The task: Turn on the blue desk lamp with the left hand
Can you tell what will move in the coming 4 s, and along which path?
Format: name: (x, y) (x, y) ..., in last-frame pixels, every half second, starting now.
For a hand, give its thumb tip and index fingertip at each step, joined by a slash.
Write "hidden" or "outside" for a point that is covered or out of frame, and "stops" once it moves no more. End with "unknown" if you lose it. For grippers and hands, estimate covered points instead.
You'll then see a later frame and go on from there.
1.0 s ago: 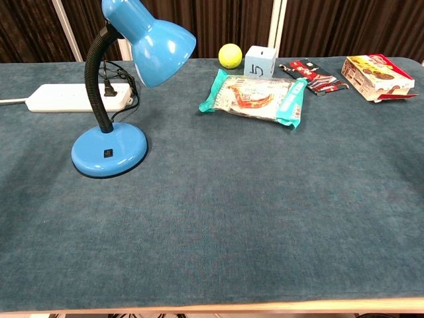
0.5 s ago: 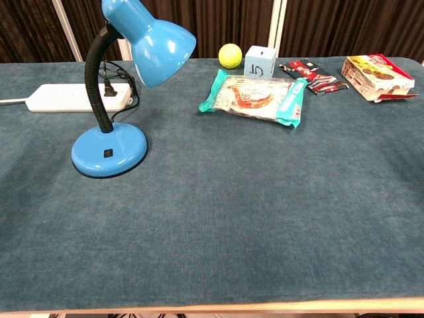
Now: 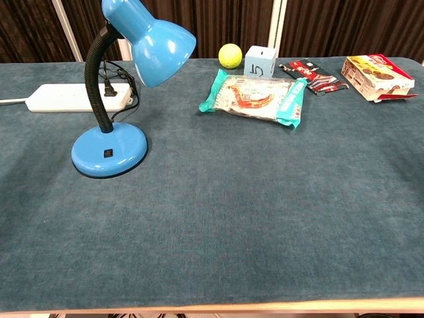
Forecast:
left robot hand: outside (0, 151)/(13, 110) (35, 160)/(61, 121) (73, 178)/(106, 142) (75, 184)/(107, 148) (76, 191)/(109, 154) (76, 190)/(108, 154) (16, 155)/(47, 80) outside

